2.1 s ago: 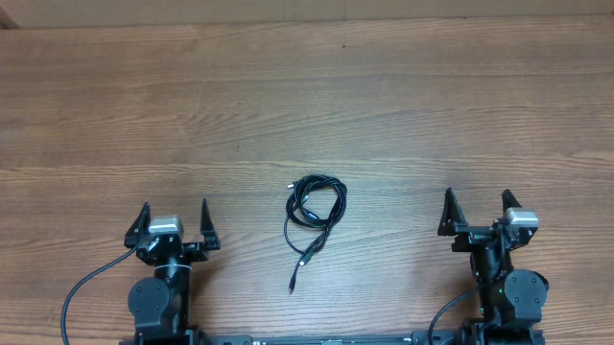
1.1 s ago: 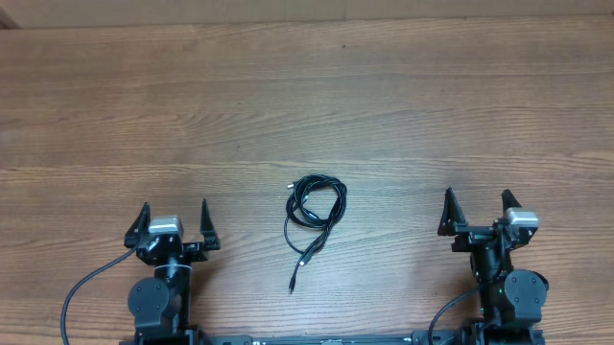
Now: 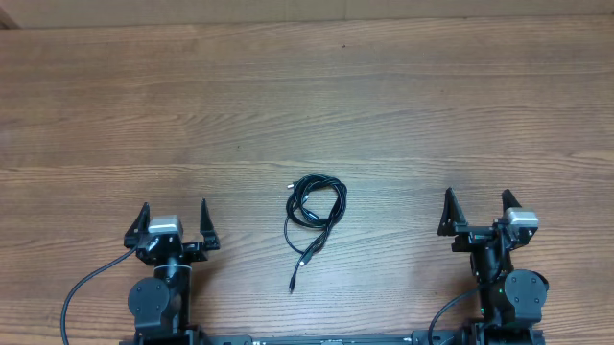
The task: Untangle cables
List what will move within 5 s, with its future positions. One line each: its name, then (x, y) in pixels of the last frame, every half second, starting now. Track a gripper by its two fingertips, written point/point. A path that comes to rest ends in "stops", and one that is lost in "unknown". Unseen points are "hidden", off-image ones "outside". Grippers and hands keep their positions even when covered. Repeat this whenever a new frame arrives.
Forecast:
robot's left gripper: (151, 207)/(203, 202) (137, 203)/(192, 195) (122, 201)/(179, 189) (123, 198)/(182, 188) (135, 196)/(190, 188) (139, 155)/(195, 149) (219, 117)/(268, 136) (272, 129)/(305, 160) (307, 143)/(323, 177) (310, 156)/(322, 184) (315, 168)/(325, 195)

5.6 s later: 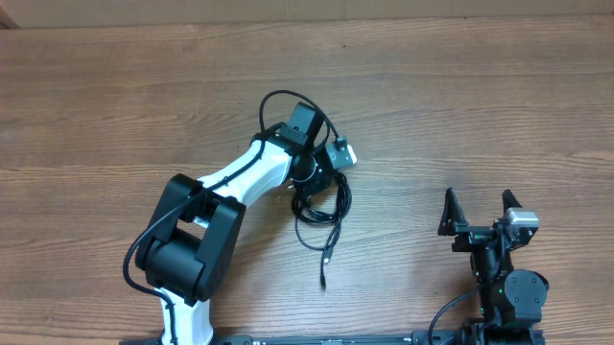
black cable bundle: (323, 207) (336, 195) (337, 196) (337, 196) (340, 197) (340, 194) (327, 173) (302, 174) stops
robot's left gripper: (321, 178)/(322, 180) (303, 171)/(326, 176) (293, 181)/(323, 186) (289, 187)/(330, 189) (307, 198)/(322, 197) (313, 193)/(316, 193) (303, 158)/(306, 159) (308, 147)/(308, 147) (293, 142)/(321, 155) (279, 167)/(323, 156) (271, 183)/(303, 152)

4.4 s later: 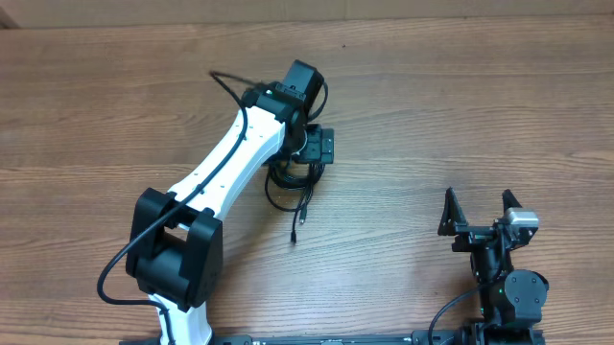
black cable bundle: (298, 173) (299, 173) (299, 173) (299, 173) (301, 173) (306, 169) (317, 153) (320, 148) (317, 142) (319, 141) (327, 142)
robot's left gripper: (279, 162)/(324, 158) (274, 175)/(308, 146) (272, 189)/(296, 162) (277, 186)/(290, 170) (281, 179)/(282, 178) (285, 168)/(286, 168) (297, 143)/(299, 143) (298, 141)/(299, 141) (296, 137)/(297, 136) (297, 137)/(298, 136) (310, 140)/(311, 139)
robot's right gripper: (452, 190)/(503, 191) (452, 190)/(503, 191) (452, 190)/(503, 191) (452, 190)/(503, 191) (452, 190)/(503, 191) (452, 190)/(503, 191) (452, 190)/(503, 191) (439, 193)/(484, 189) (417, 207)/(438, 201) (405, 196)/(424, 195) (397, 174)/(411, 177)

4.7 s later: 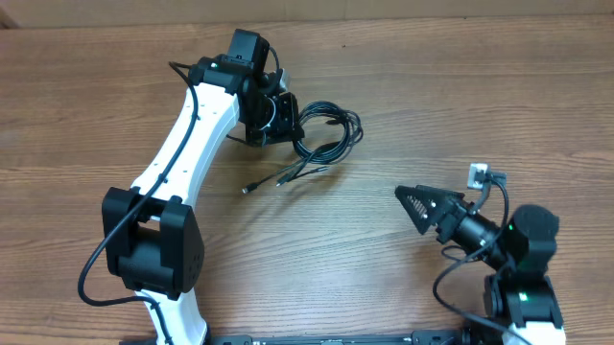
black cable bundle: (321, 140) (330, 143) (348, 160) (361, 175) (368, 175) (371, 174) (369, 174) (367, 180) (365, 188) (368, 186) (378, 167)
robot's left gripper: (300, 137)/(301, 137) (311, 141)/(312, 140) (326, 156)/(327, 156) (343, 171)/(344, 171) (353, 168)/(354, 168) (356, 164)/(356, 164) (359, 162)/(359, 162) (347, 144)/(348, 144) (294, 101)/(296, 100) (301, 142)/(341, 125) (329, 160)/(365, 141)
robot's right gripper: (398, 189)/(415, 187) (386, 171)/(399, 172) (388, 164)/(399, 165) (401, 159)/(408, 161) (403, 165)/(408, 168) (397, 163)/(410, 168) (397, 168)/(397, 168) (388, 181)/(388, 181) (386, 205)/(386, 205) (398, 185)/(398, 185) (404, 173)/(404, 173)

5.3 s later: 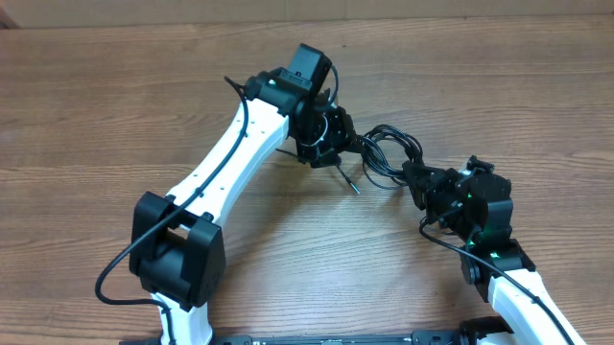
black cable bundle: (384, 156) (384, 157) (385, 158) (385, 156) (386, 155) (380, 148) (368, 138) (376, 143) (384, 148) (393, 148) (380, 145)
robot's left gripper: (342, 162)/(362, 151) (350, 166)/(371, 153) (357, 169)/(376, 158) (371, 155)/(374, 153) (369, 152)/(370, 152) (357, 137)/(357, 137) (353, 132)/(353, 131) (357, 139)/(358, 139) (370, 149)/(370, 148) (377, 152)/(377, 152) (361, 141)/(361, 140)
robot's right gripper: (406, 167)/(406, 167) (406, 167)/(406, 167) (404, 168)/(404, 168) (403, 168)/(403, 169) (398, 175)/(398, 176) (396, 180)/(397, 184) (394, 183)/(396, 192) (388, 177)/(394, 184) (391, 173)/(395, 177) (398, 171)/(400, 174) (392, 171)/(399, 180)

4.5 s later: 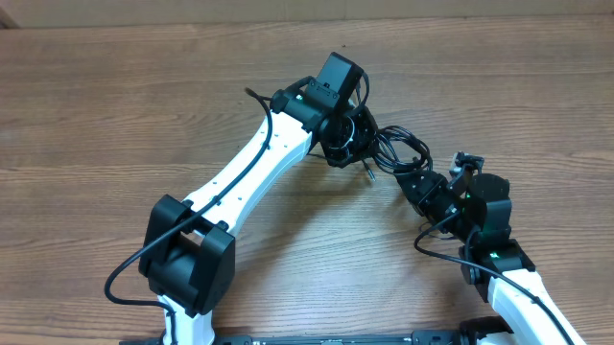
black cable bundle: (393, 148) (379, 145) (368, 144) (366, 148) (362, 147) (361, 148) (372, 156) (380, 156) (387, 165) (384, 175) (382, 185)
robot's left gripper: (377, 152)/(377, 152) (359, 139)/(359, 139) (353, 140)/(353, 140) (355, 144)/(355, 143) (347, 139)/(347, 139) (345, 143)/(346, 142) (357, 153)/(357, 153) (365, 158)/(365, 158) (373, 167)/(373, 167) (330, 148)/(347, 130) (334, 184)/(372, 153)
robot's right gripper: (398, 171)/(401, 175) (391, 172)/(398, 181) (388, 176)/(397, 188) (390, 175)/(398, 185) (391, 173)/(400, 186) (386, 181)/(395, 194) (391, 178)/(399, 191) (401, 175)/(406, 186) (412, 181)/(412, 181) (409, 191)/(409, 191) (407, 190)/(407, 190)

